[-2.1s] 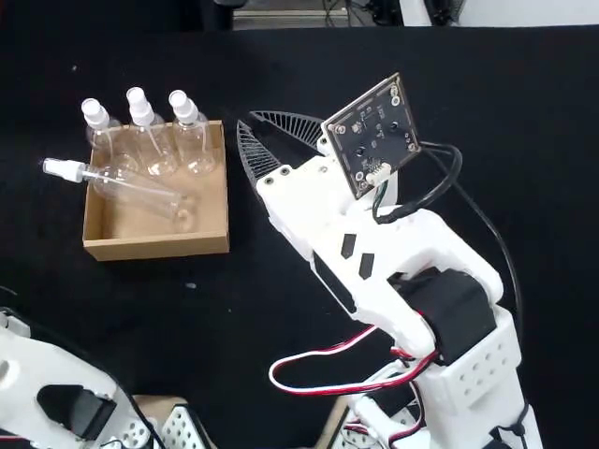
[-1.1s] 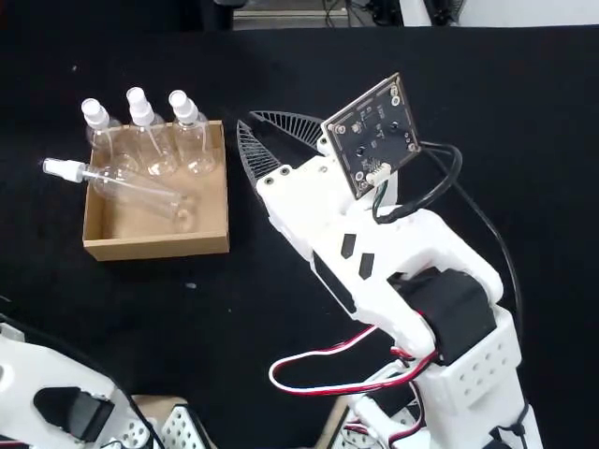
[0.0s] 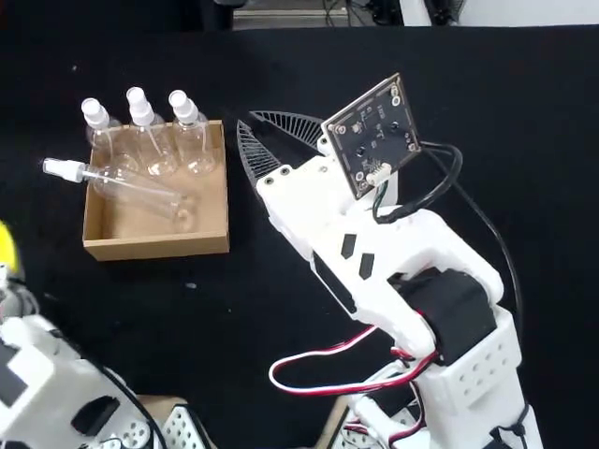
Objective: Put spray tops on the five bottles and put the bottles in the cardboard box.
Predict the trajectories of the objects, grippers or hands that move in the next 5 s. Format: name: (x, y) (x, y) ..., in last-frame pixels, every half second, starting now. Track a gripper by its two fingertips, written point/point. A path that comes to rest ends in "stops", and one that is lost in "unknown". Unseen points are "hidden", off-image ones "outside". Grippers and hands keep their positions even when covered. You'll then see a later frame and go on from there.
clear spray bottle with white top: (118, 186) (118, 186) (118, 186) (118, 186) (118, 186) (118, 187) (116, 189) (113, 191) (107, 189) (101, 185) (93, 180)
left gripper: (0, 221)/(0, 232) (34, 192)/(5, 217) (104, 178)/(74, 212) (143, 158)/(111, 199) (149, 157)/(116, 202) (148, 162)/(117, 204) (142, 173)/(118, 203) (136, 179)/(116, 203) (131, 175)/(110, 200) (127, 168)/(104, 196) (125, 166)/(95, 195)
right gripper: (239, 120)/(250, 112) (239, 120)/(250, 112) (245, 117)/(256, 109) (270, 103)/(281, 96) (274, 97)/(286, 91) (275, 95)/(287, 90) stops

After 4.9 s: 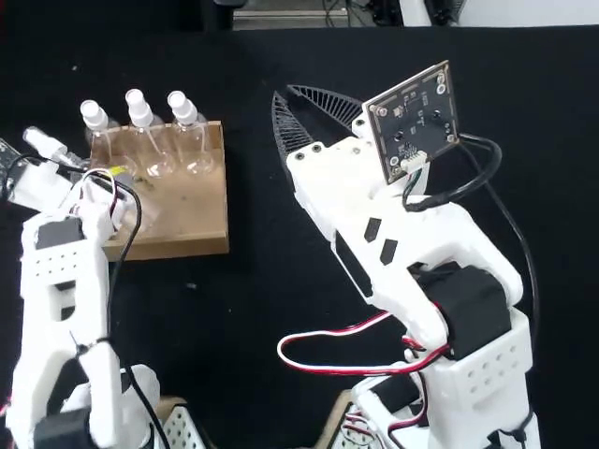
clear spray bottle with white top: (95, 182) (82, 171) (73, 167) (65, 163) (20, 199) hidden hidden hidden (0, 209) (0, 213) (0, 217)
left gripper: (126, 166)/(98, 195) (122, 163)/(84, 191) (113, 162)/(72, 188) (104, 162)/(59, 185) (38, 190)/(17, 215) (6, 199)/(0, 225) (0, 193)/(0, 219) (1, 188)/(0, 213) (4, 193)/(0, 217) (6, 199)/(0, 222) (4, 203)/(0, 227)

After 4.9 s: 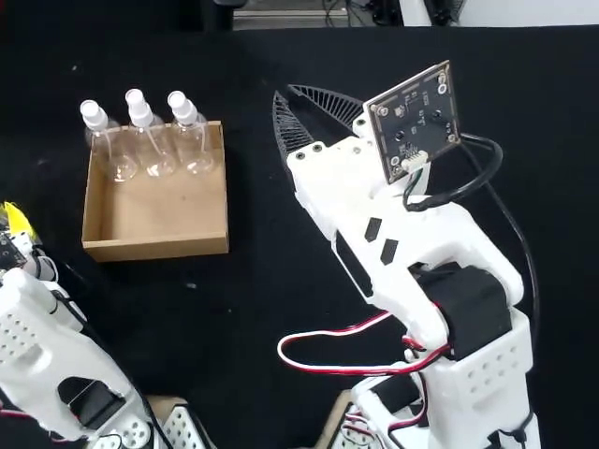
left gripper: (5, 202)/(0, 226) (0, 206)/(0, 231) (15, 203)/(0, 231) (13, 196)/(0, 228) (11, 193)/(0, 225) (10, 192)/(0, 221) (8, 191)/(0, 217) (6, 186)/(0, 210) (3, 179)/(0, 202) (0, 171)/(0, 194) (52, 163)/(32, 180)
right gripper: (276, 91)/(288, 85) (276, 91)/(288, 85) (276, 91)/(288, 85) (276, 91)/(288, 85) (274, 91)/(286, 85) (271, 90)/(282, 84) (267, 90)/(279, 83) (266, 90)/(277, 83) (266, 90)/(277, 83) (266, 90)/(277, 83) (298, 76)/(310, 70)

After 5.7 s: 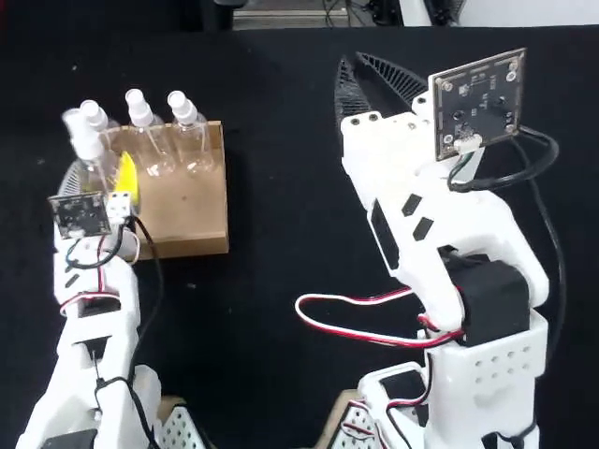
clear spray bottle with white top: (98, 170) (103, 176) (97, 176) (104, 183) (109, 183) (116, 188) (115, 194) stops
left gripper: (125, 152)/(78, 160) (132, 158)/(84, 168) (124, 158)/(80, 169) (131, 168)/(87, 176) (145, 171)/(89, 178) (154, 170)/(89, 178) (151, 168)/(87, 176) (143, 171)/(79, 182) (140, 178)/(74, 190) (131, 181)/(63, 196) (129, 195)/(60, 210)

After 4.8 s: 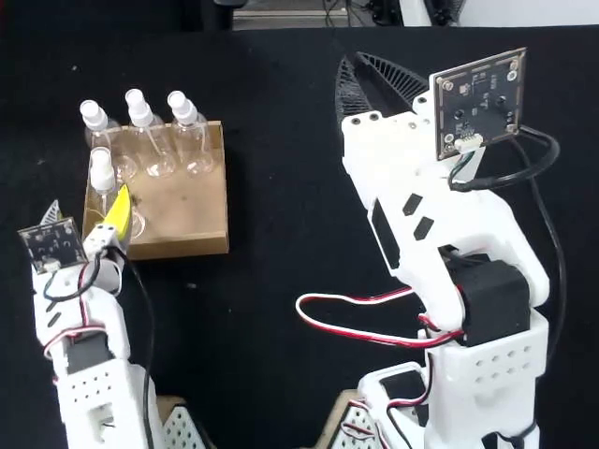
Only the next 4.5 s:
left gripper: (125, 183)/(57, 199) (133, 214)/(66, 226) (124, 224)/(60, 239) (60, 257)/(29, 282) (0, 289)/(0, 323) outside outside outside outside outside
right gripper: (344, 56)/(357, 52) (344, 56)/(357, 52) (344, 52)/(357, 49) (340, 53)/(353, 49) (335, 54)/(348, 50) (329, 55)/(342, 51) stops

